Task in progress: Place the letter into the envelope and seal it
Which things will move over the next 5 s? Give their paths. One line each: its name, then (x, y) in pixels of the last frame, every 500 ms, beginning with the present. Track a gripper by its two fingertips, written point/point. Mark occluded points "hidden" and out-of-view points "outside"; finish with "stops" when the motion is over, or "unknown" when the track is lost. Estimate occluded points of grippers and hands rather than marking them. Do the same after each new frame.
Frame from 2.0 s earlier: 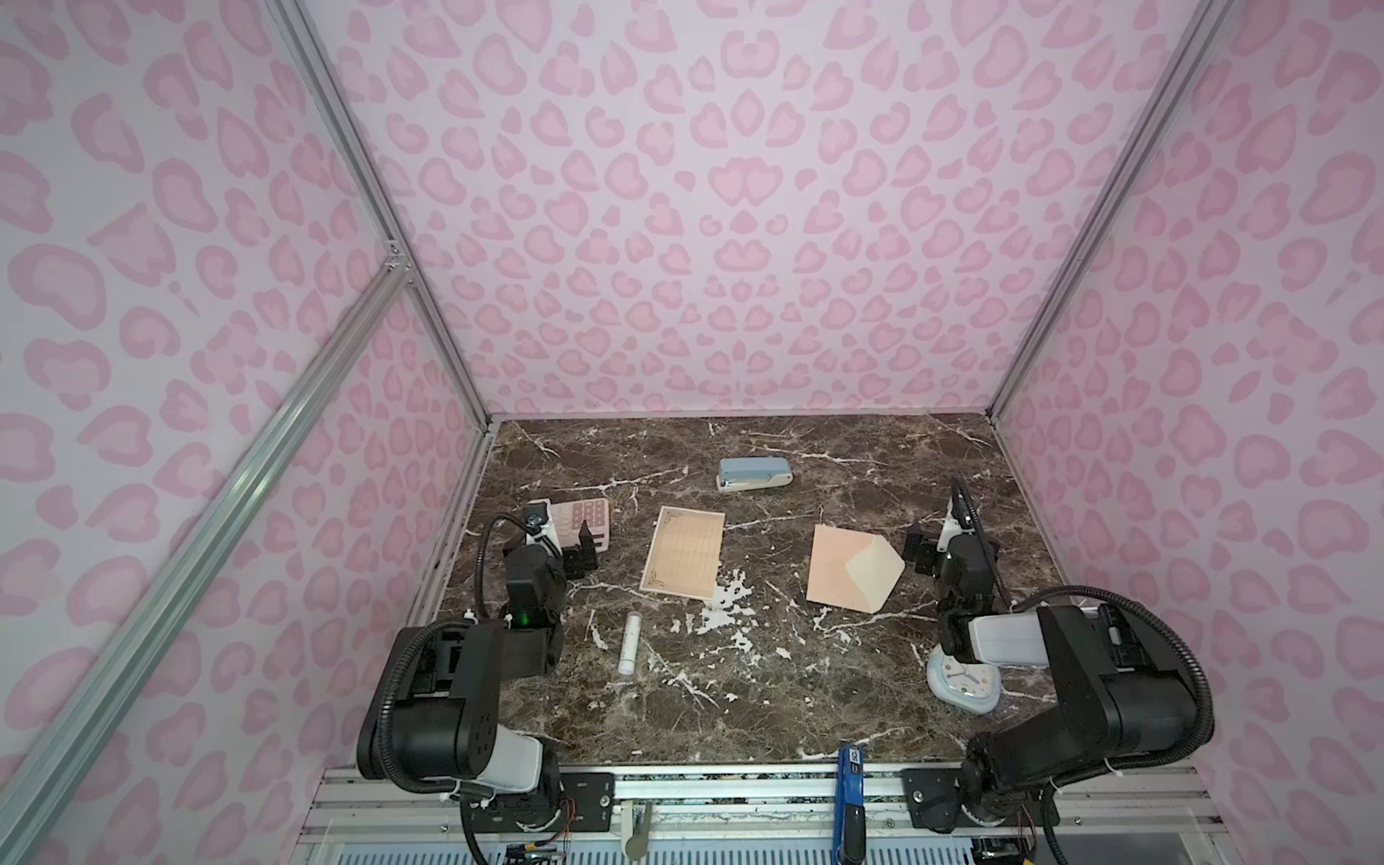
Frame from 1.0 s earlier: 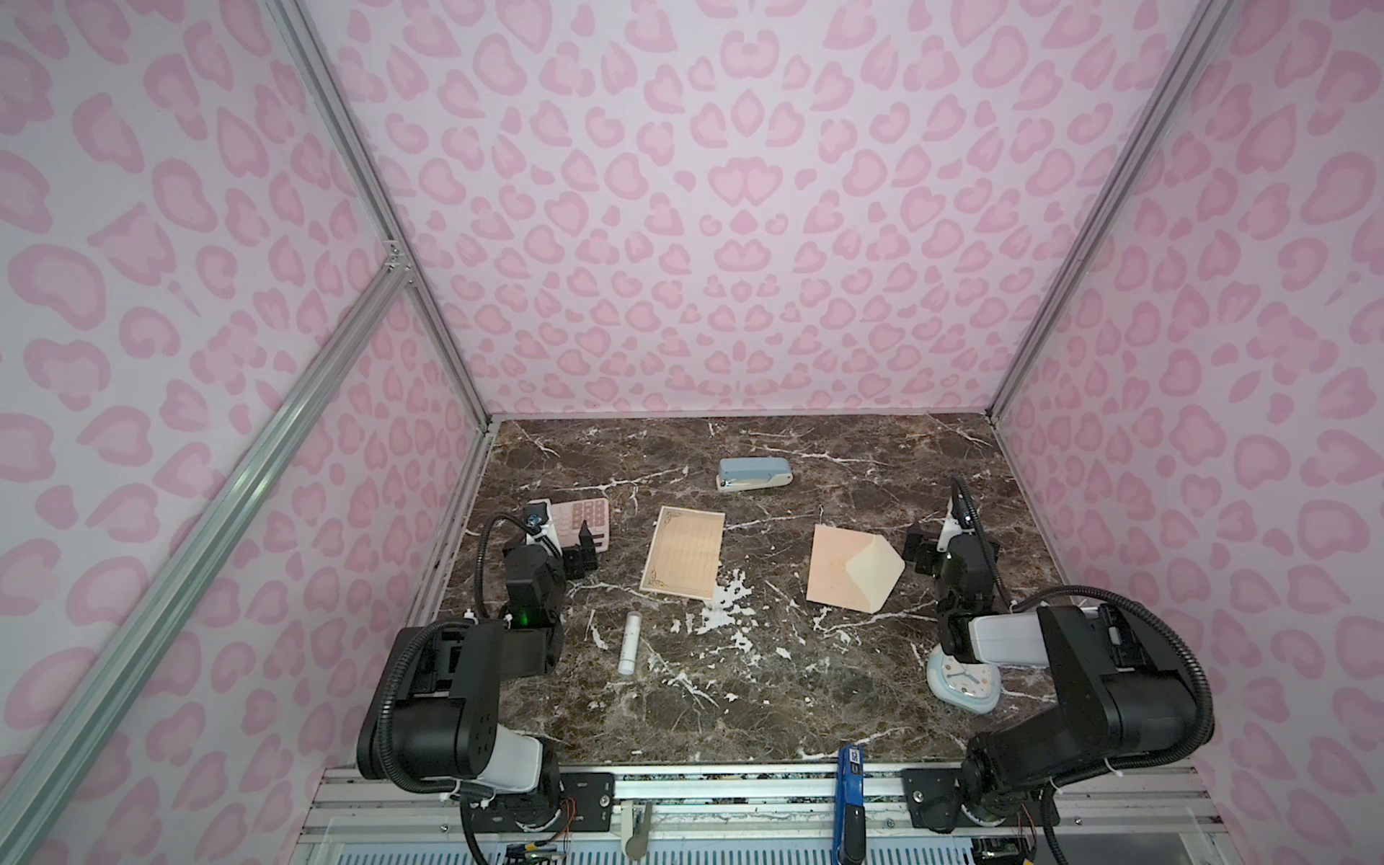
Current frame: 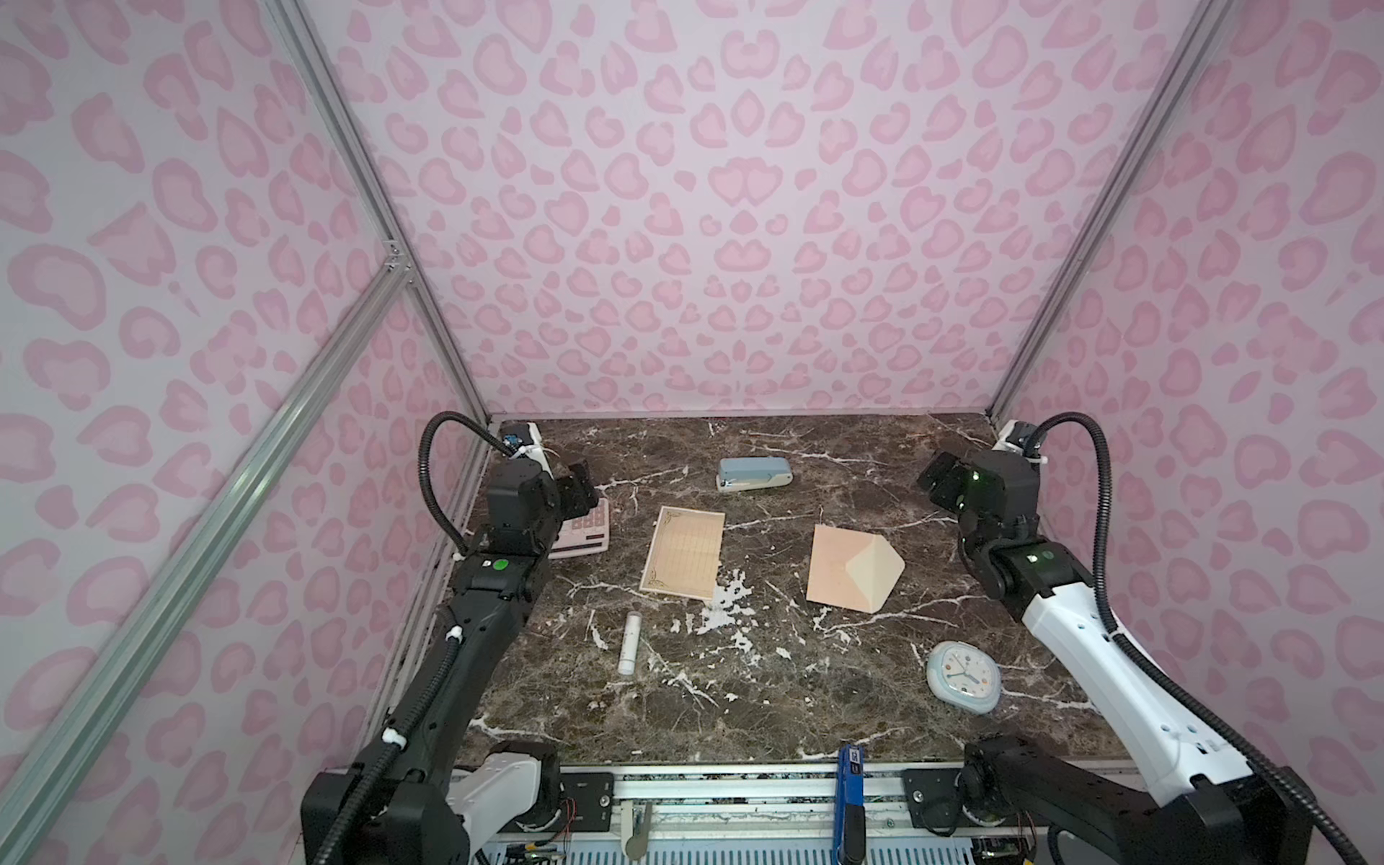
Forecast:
robot's left gripper: (541, 474)/(585, 463) (591, 559)/(636, 548) (633, 560)/(675, 547) (645, 543)/(682, 526) (653, 545)/(684, 529) stops
robot's right gripper: (939, 452)/(993, 479) (847, 525)/(896, 539) (758, 530)/(798, 538) (718, 513)/(752, 523) (708, 504)/(738, 518) (706, 507)/(734, 521) (705, 503)/(733, 517) (699, 506)/(726, 520) (696, 502)/(720, 519) (692, 511)/(716, 524) (703, 523)/(732, 534)

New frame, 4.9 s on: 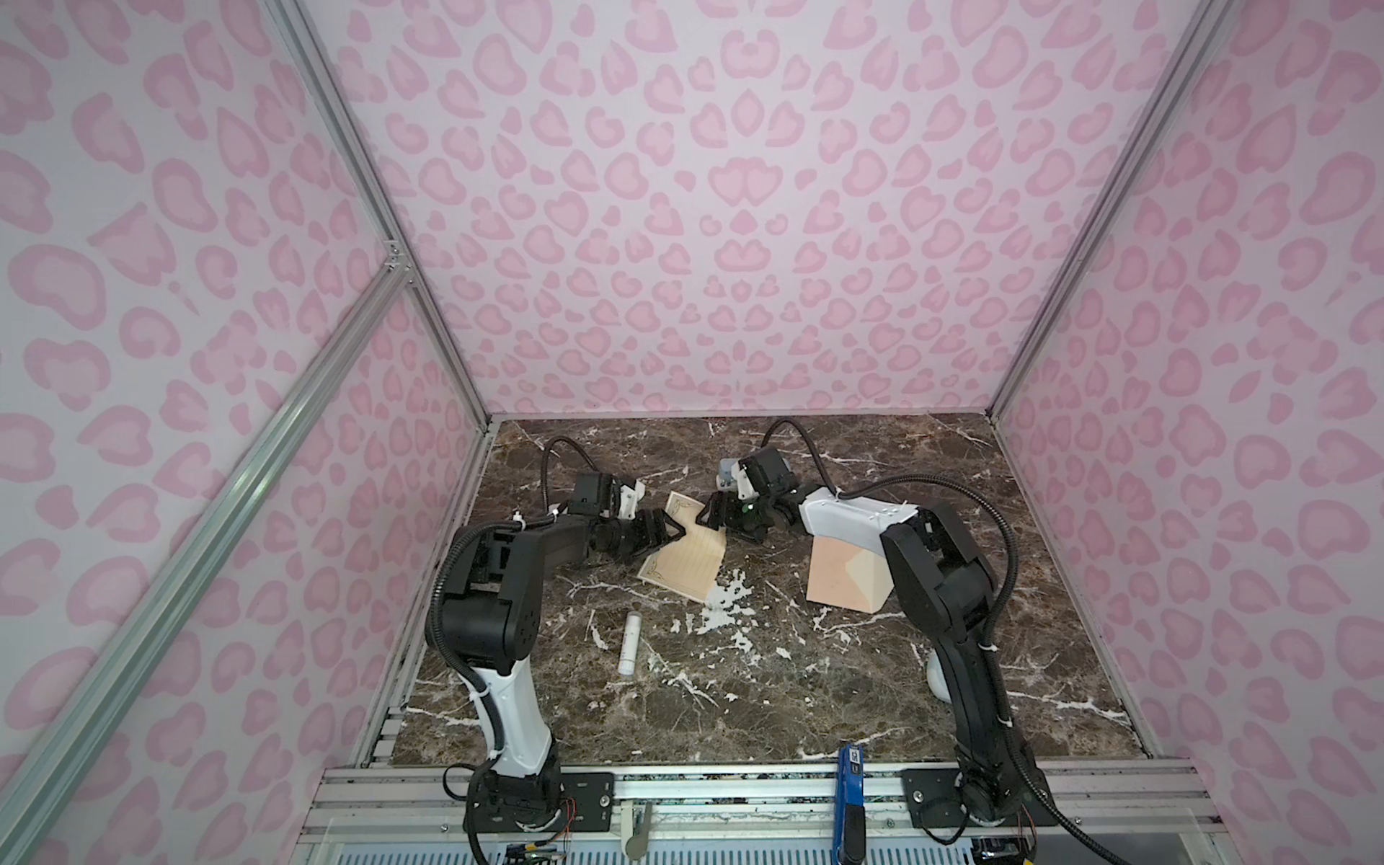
beige lined letter paper: (690, 547) (690, 551) (690, 551) (690, 551) (690, 550) (691, 546) (698, 540) (748, 539) (769, 550) (754, 590) (748, 605)
robot's left gripper: (658, 549)/(684, 534) (658, 549)/(683, 535) (658, 549)/(683, 535) (659, 549)/(683, 535) (659, 549)/(683, 535) (658, 550)/(683, 536) (654, 544)/(680, 530) (639, 516)/(675, 516) (636, 521)/(679, 551) (663, 524)/(701, 567) (695, 545)/(720, 585)
robot's right gripper: (698, 521)/(726, 531) (718, 521)/(747, 534) (719, 512)/(746, 524) (711, 515)/(737, 526) (714, 519)/(730, 528) (715, 517)/(720, 520) (718, 503)/(718, 503) (755, 502)/(755, 501) (780, 518)/(780, 517) (762, 564)/(762, 564) (758, 576)/(759, 575)

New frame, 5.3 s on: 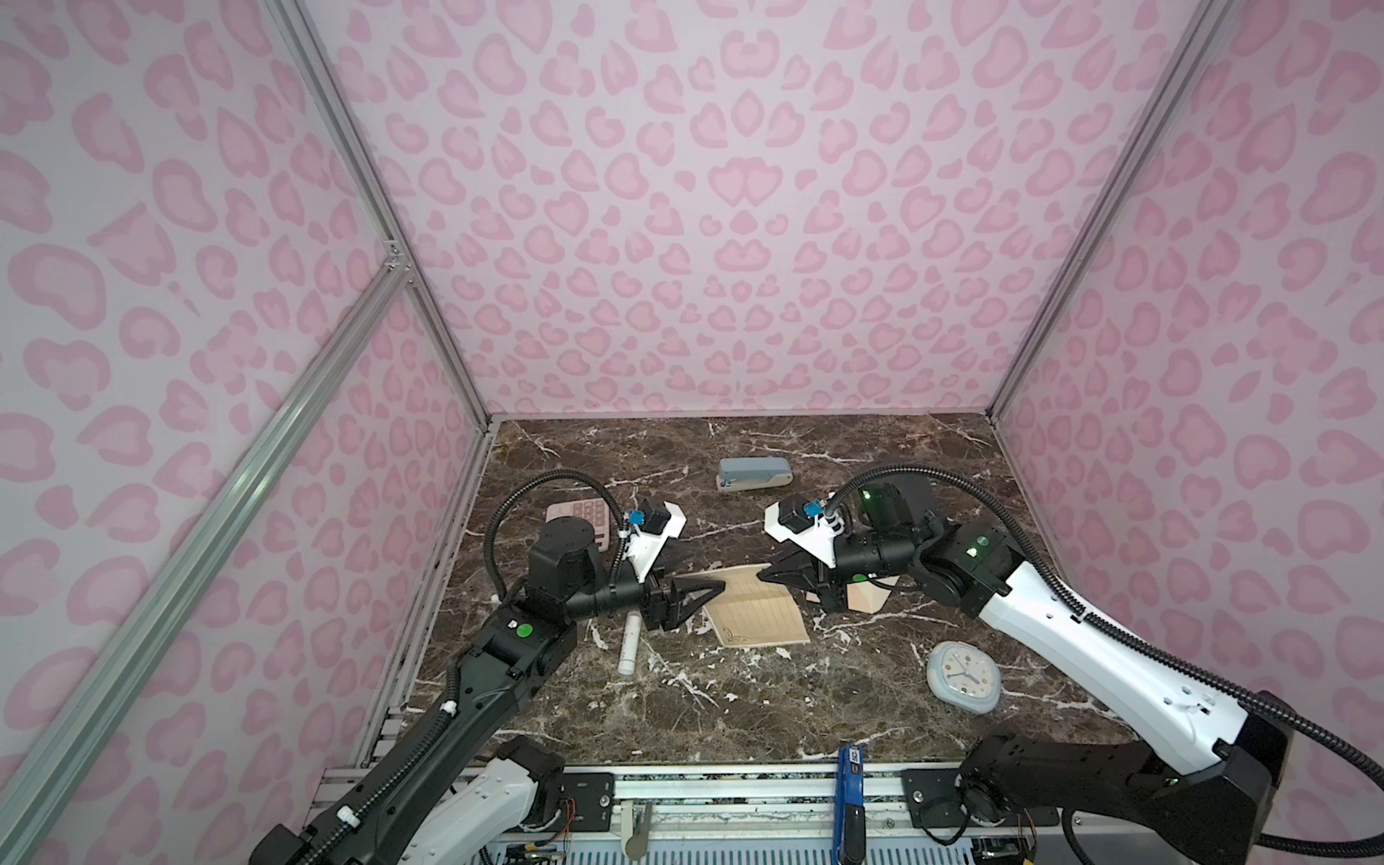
beige lined letter paper: (748, 605) (746, 604) (744, 601) (736, 587) (705, 510) (712, 499) (709, 494) (707, 486) (715, 484) (728, 488) (735, 489)
robot's left gripper: (705, 553)/(723, 586) (711, 562)/(724, 585) (715, 571)/(720, 579) (708, 561)/(709, 563) (675, 498)/(677, 499) (676, 490)/(677, 490) (675, 485)/(676, 486) stops
robot's right gripper: (758, 576)/(758, 575) (759, 575)/(759, 574) (758, 576)/(758, 575) (761, 575)/(769, 542) (820, 503)/(844, 498) (770, 517)/(787, 516) (750, 514)/(761, 514) (741, 513)/(750, 513) (735, 505)/(741, 505) stops

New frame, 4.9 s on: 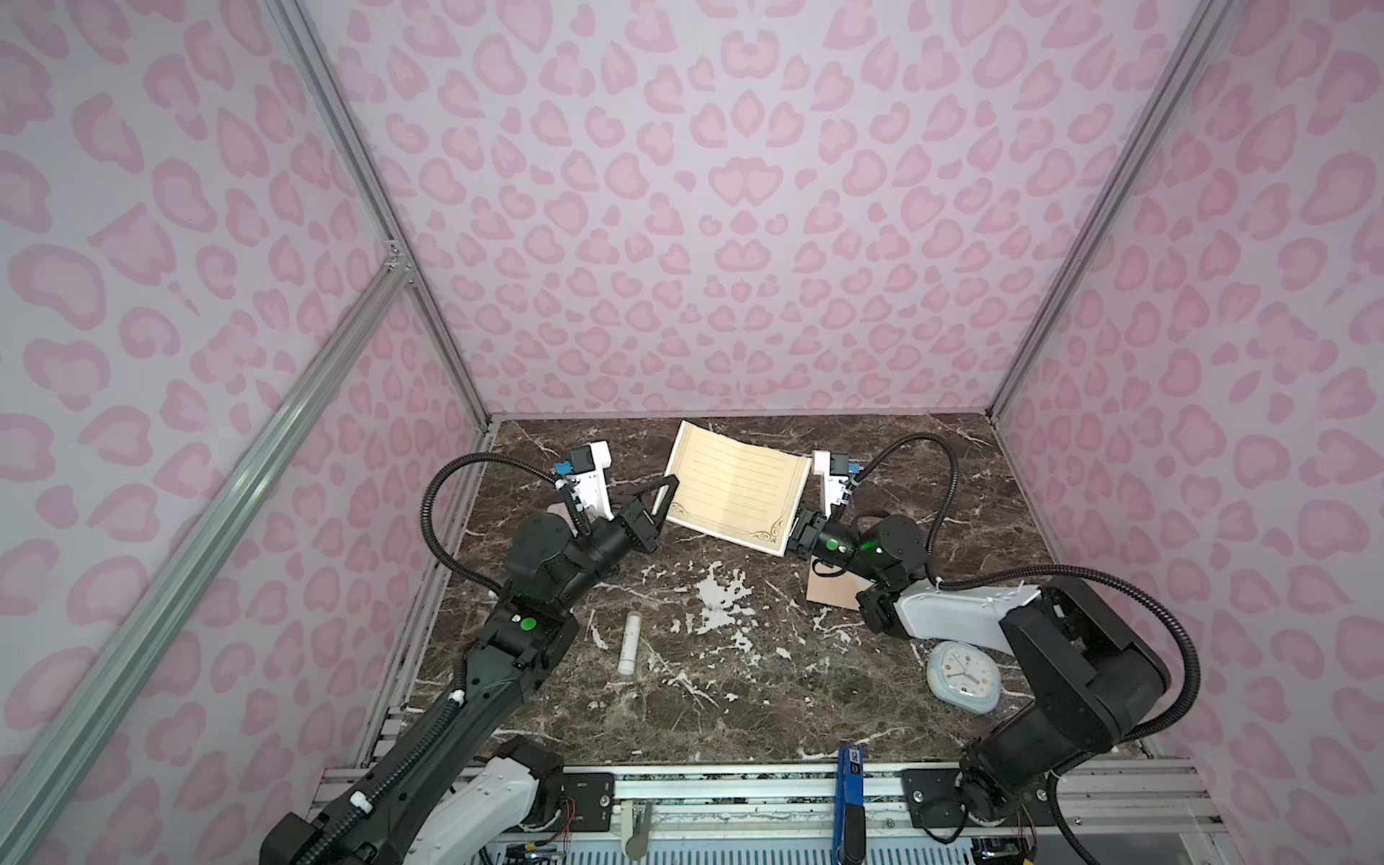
beige lined letter paper: (735, 489) (731, 491) (720, 489) (710, 487) (704, 489) (702, 489) (701, 489) (702, 486) (709, 490) (720, 500) (726, 541)
robot's left gripper: (674, 478)/(675, 478) (675, 481)/(676, 481) (678, 486)/(679, 486) (679, 489)/(680, 489) (677, 489)/(678, 489) (676, 489)/(677, 489) (676, 490)/(677, 490) (671, 490)/(675, 490) (637, 491)/(666, 495) (609, 497)/(654, 516) (664, 524)/(702, 569)
robot's right gripper: (746, 505)/(746, 499) (749, 506)/(747, 498) (738, 500)/(735, 494) (723, 501)/(720, 498) (715, 505)/(712, 502) (713, 506)/(711, 505) (713, 505)/(712, 505) (712, 504)/(712, 504) (722, 493)/(722, 493) (737, 495)/(738, 494) (755, 561)/(755, 561)

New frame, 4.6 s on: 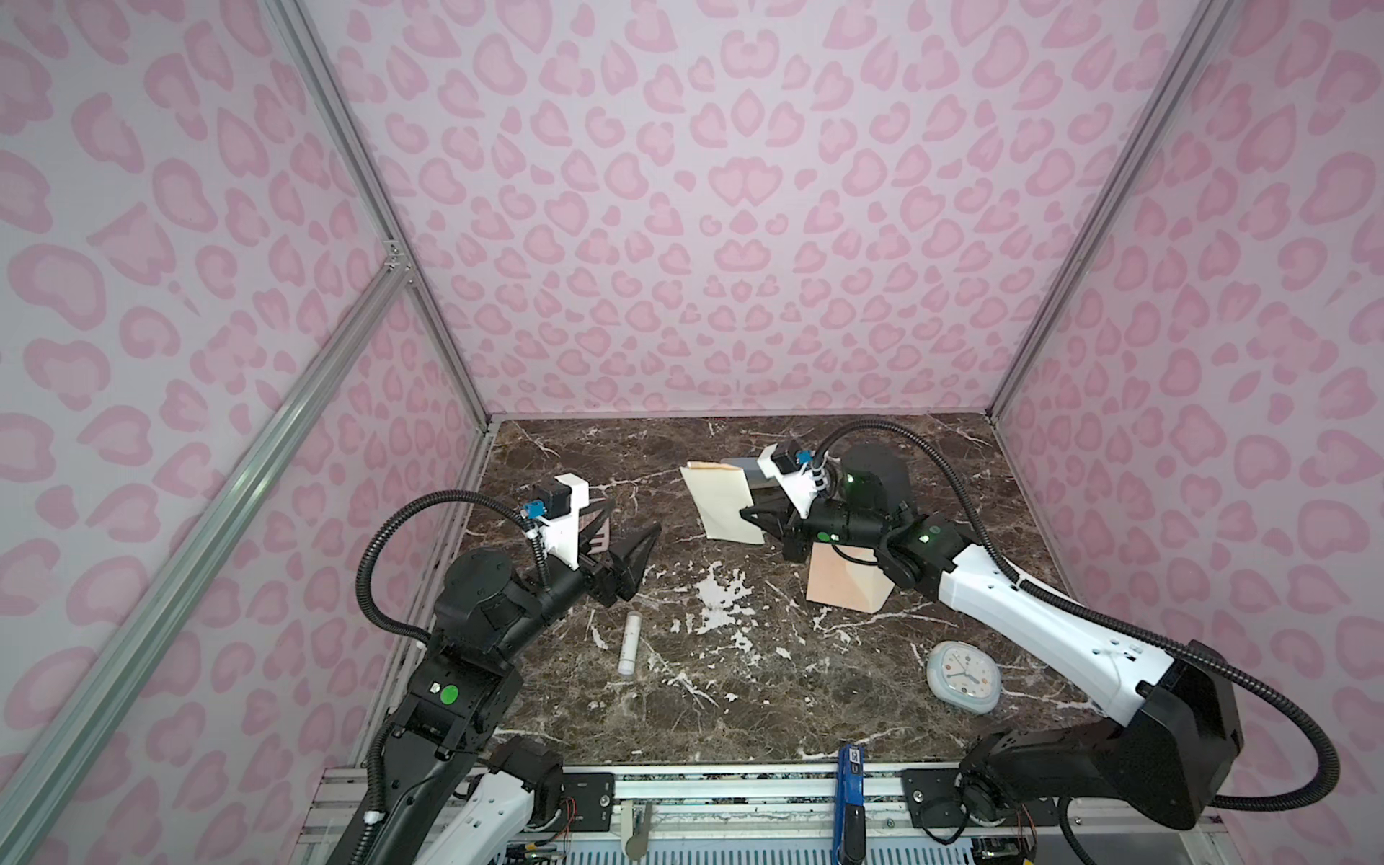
beige lined letter paper: (722, 502) (727, 551) (726, 583) (720, 595) (729, 605) stops
robot's left gripper: (616, 501)/(659, 525) (677, 531)/(712, 579) (707, 549)/(734, 601) (724, 567)/(741, 604) (737, 590)/(738, 592) (728, 591)/(728, 593) stops
robot's right gripper: (741, 513)/(741, 513) (756, 567)/(756, 566) (758, 583)/(758, 582) (751, 598)/(751, 597) (752, 604)/(752, 603) (754, 618)/(754, 589) (735, 614)/(734, 590) (732, 603)/(732, 603) (733, 604)/(733, 602) (733, 605)/(733, 604) (744, 608)/(744, 607)

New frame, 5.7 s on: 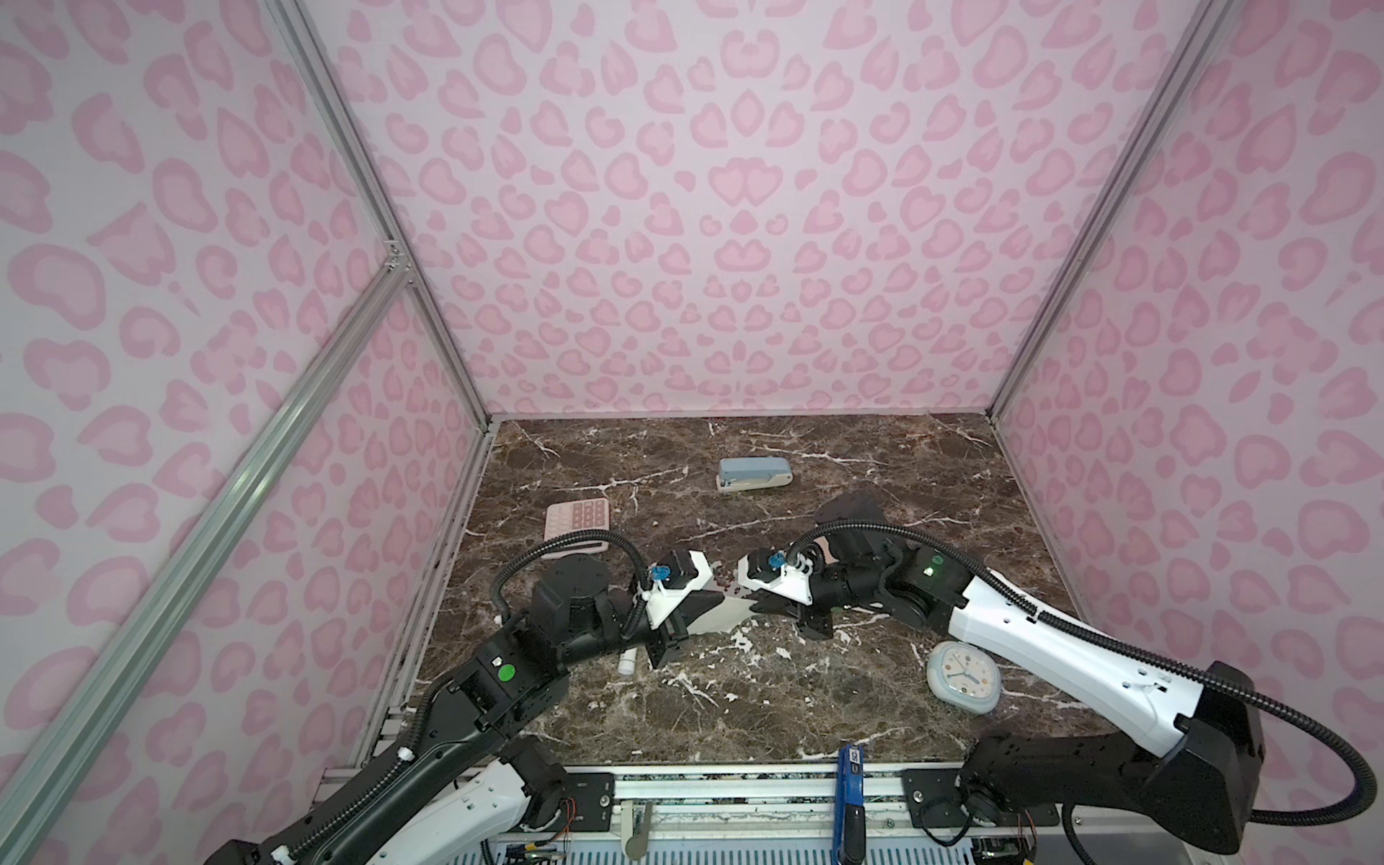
beige lined letter paper: (724, 610) (728, 612) (729, 612) (730, 612) (738, 612) (741, 616) (737, 618) (727, 602) (704, 574) (671, 545) (660, 541)
robot's left gripper: (721, 595)/(722, 597) (721, 595)/(722, 597) (726, 596)/(727, 598) (726, 594)/(727, 596) (718, 584)/(726, 601) (721, 586)/(729, 603) (729, 599)/(730, 601) (714, 585)/(715, 587) (683, 544)/(685, 545) (651, 534)/(653, 533) (638, 533)/(639, 532)
robot's right gripper: (754, 608)/(754, 607) (760, 606)/(760, 602) (739, 609)/(738, 583) (731, 606)/(731, 604) (740, 608)/(740, 606) (742, 613)/(741, 611) (743, 615)/(743, 612) (759, 603)/(759, 601) (768, 569)/(778, 547) (781, 529)/(797, 516) (785, 530)/(803, 516)

